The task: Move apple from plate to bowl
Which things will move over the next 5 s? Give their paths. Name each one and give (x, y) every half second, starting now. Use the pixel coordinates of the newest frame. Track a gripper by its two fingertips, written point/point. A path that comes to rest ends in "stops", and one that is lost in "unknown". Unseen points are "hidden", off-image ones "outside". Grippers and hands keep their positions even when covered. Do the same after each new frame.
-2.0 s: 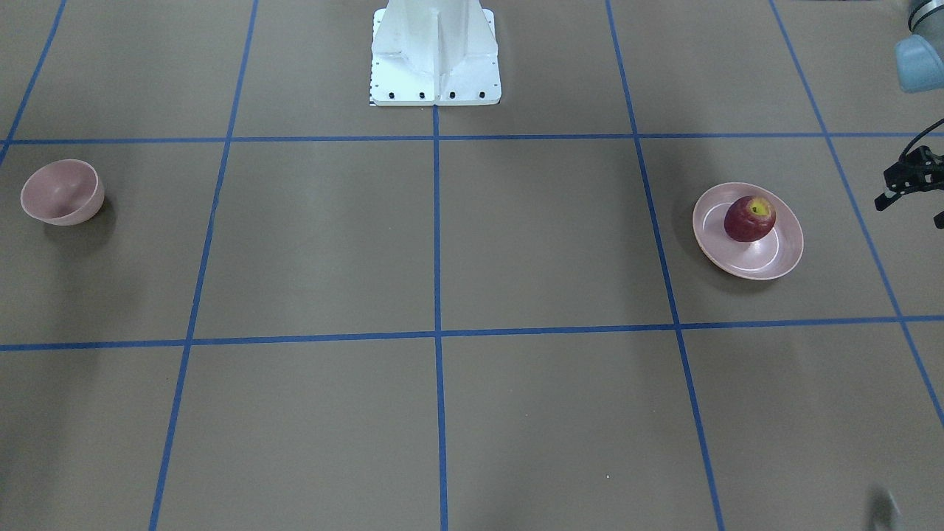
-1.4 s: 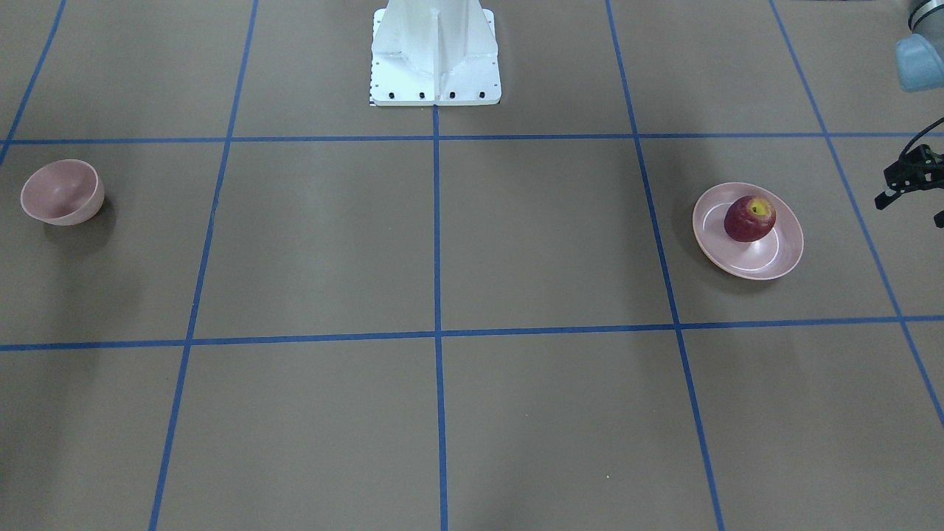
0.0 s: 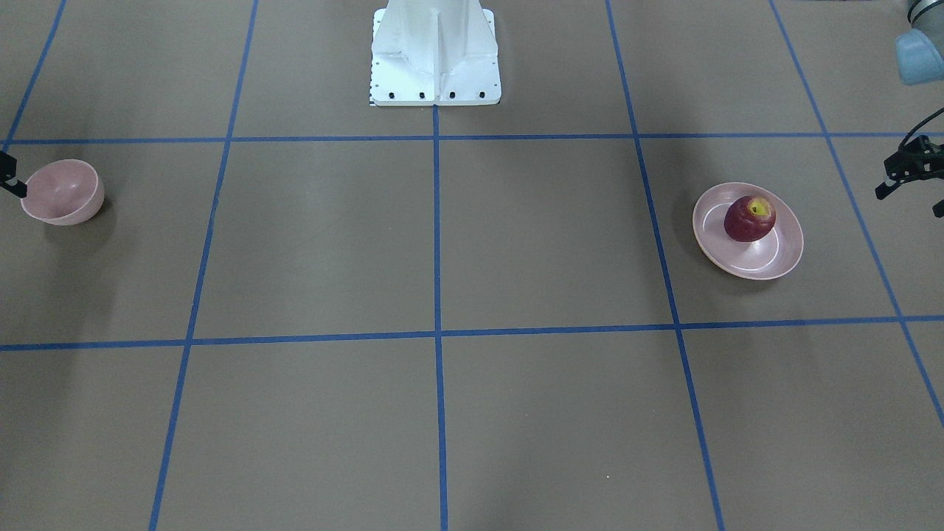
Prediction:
small pink bowl: (62, 193) (62, 193) (62, 193) (67, 194) (78, 196) (89, 197) (174, 229) (297, 275) (367, 297) (415, 308) (433, 309)
robot's left gripper: (933, 214)/(880, 197) (933, 214)/(880, 197) (933, 214)/(880, 197) (934, 215)/(880, 198) (933, 215)/(880, 198) (933, 214)/(879, 197) (931, 209)/(878, 192) (869, 212)/(818, 200) (799, 218)/(752, 205) (789, 216)/(739, 206) (777, 218)/(728, 208)
robot's right gripper: (25, 195)/outside (30, 194)/outside (54, 187)/outside (57, 190)/(5, 204) (53, 201)/(26, 208) (53, 202)/(51, 203) (150, 255)/(148, 256) (273, 285)/(270, 285) (343, 300)/(341, 301) (385, 311)/(382, 311) (403, 315)/(401, 315)

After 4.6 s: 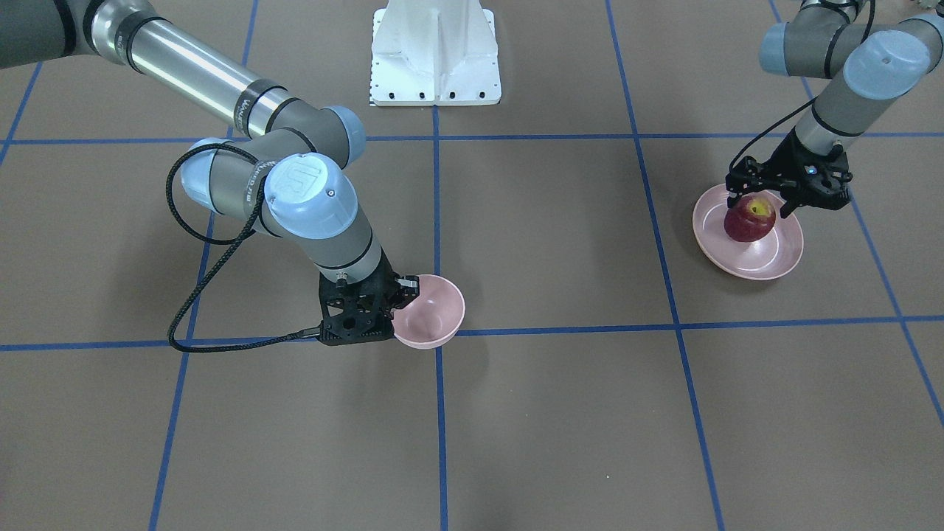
small pink bowl: (428, 311) (435, 308) (442, 305) (447, 306) stops
red apple: (749, 218) (750, 220) (751, 222) (722, 224) (685, 227) (564, 244) (497, 263) (468, 282) (451, 297) (451, 305) (451, 307)
robot's left gripper: (781, 216)/(732, 206) (778, 219)/(730, 211) (774, 229)/(730, 222) (766, 229)/(727, 222) (721, 231)/(679, 225) (585, 234)/(540, 232) (491, 279)/(444, 281) (475, 289)/(430, 289) (471, 290)/(426, 290) (476, 292)/(422, 292) (517, 278)/(462, 275)
robot's right gripper: (390, 313)/(388, 314) (407, 314)/(405, 314) (411, 310)/(408, 310) (422, 301)/(388, 305) (332, 279)/(276, 288) (219, 289)/(163, 304) (179, 295)/(122, 312) (176, 297)/(120, 313) (177, 297)/(121, 314) (177, 297)/(120, 314) (153, 304)/(95, 319)

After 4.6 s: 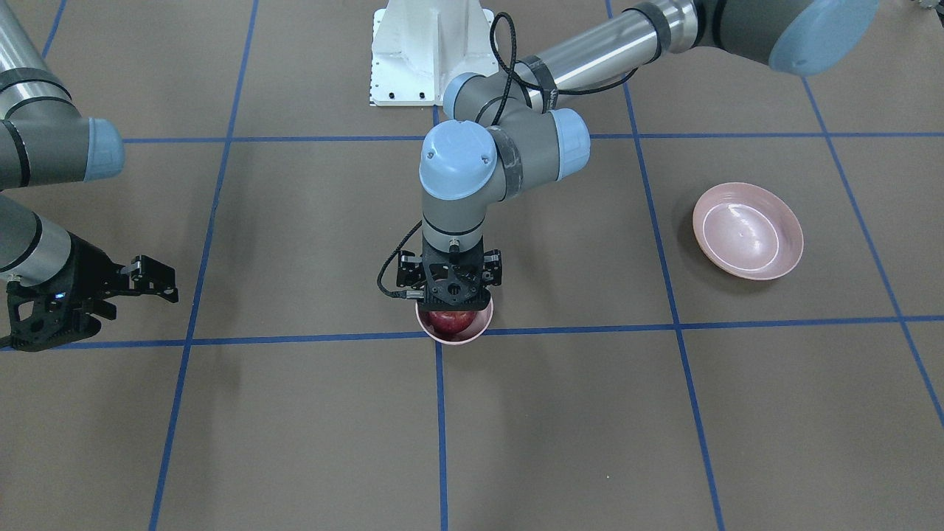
robot's left gripper: (476, 292)/(422, 292) (555, 262)/(500, 257) (722, 211)/(666, 198) (878, 224)/(820, 207) (932, 226)/(875, 210) (940, 225)/(885, 212) (943, 227)/(888, 215) outside/(895, 213) outside/(905, 211) stops
robot's right gripper: (177, 297)/(120, 314) (126, 309)/(66, 323) outside outside outside outside outside stops

